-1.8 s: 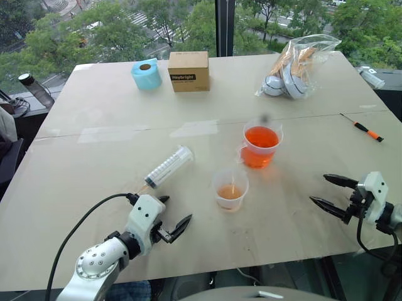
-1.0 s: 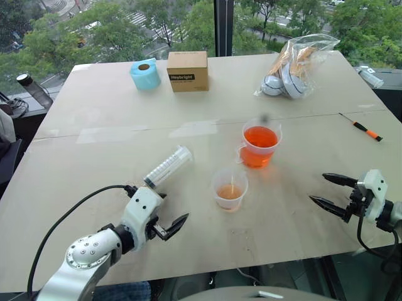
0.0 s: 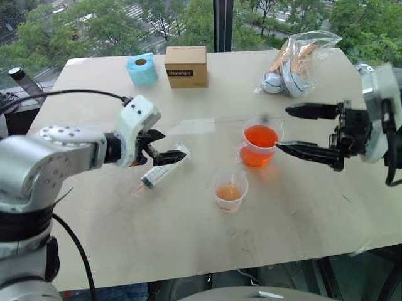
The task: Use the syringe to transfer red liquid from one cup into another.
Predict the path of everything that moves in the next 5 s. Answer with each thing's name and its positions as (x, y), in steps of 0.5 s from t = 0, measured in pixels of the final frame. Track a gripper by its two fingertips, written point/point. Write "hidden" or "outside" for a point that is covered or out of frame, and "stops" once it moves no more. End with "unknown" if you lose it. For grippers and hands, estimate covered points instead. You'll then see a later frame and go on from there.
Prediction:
clear plastic syringe: (164, 167) (164, 167) (164, 167) (165, 160) (181, 120) (210, 96) (244, 94) (268, 98) (274, 104) stops
left gripper: (166, 136)/(187, 154) (170, 143)/(184, 160) (173, 148)/(185, 163) (175, 146)/(187, 158) (187, 101)/(200, 113) (211, 73)/(225, 82) (245, 71)/(259, 84) (273, 79)/(286, 93) (283, 87)/(294, 100) stops
right gripper: (285, 110)/(275, 145) (278, 108)/(266, 140) (274, 111)/(261, 141) (276, 114)/(263, 145) (281, 108)/(269, 137) (294, 94)/(279, 120) (310, 56)/(291, 78) (311, 41)/(290, 63) (296, 67)/(276, 88) (289, 72)/(276, 87) (284, 71)/(275, 83)

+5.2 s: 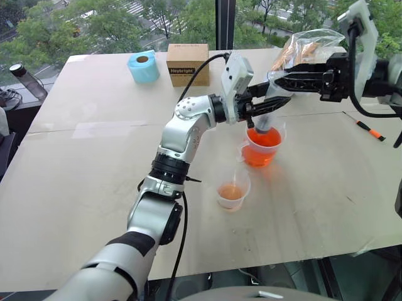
clear plastic syringe: (272, 103) (273, 102) (284, 107) (283, 87) (272, 82) (261, 85) (247, 136) (250, 145) (251, 148) (248, 152) (248, 151)
left gripper: (280, 85)/(291, 98) (279, 87)/(290, 99) (288, 97)/(299, 110) (286, 72)/(300, 88) (275, 66)/(292, 84) (264, 70)/(281, 90) (250, 122)/(263, 140) (252, 131)/(265, 150) (255, 133)/(268, 152) (253, 135)/(266, 153) (253, 132)/(266, 150)
right gripper: (283, 70)/(274, 81) (285, 65)/(276, 75) (308, 27)/(303, 31) (321, 11)/(317, 16) (323, 16)/(316, 23) (325, 18)/(315, 29) (301, 49)/(305, 73) (258, 91)/(257, 100) (251, 105)/(251, 110) (251, 120)/(250, 124) (260, 109)/(259, 113)

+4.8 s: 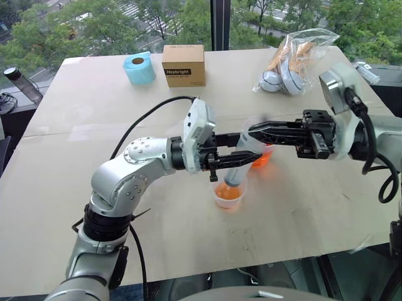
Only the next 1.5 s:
clear plastic syringe: (246, 155) (252, 145) (149, 129) (151, 161)
left gripper: (251, 137)/(263, 155) (255, 123)/(271, 142) (151, 111)/(166, 121) (149, 149)/(167, 161)
right gripper: (249, 129)/(248, 132) (276, 80)/(276, 85) (324, 117)/(322, 120) (317, 156)/(308, 166)

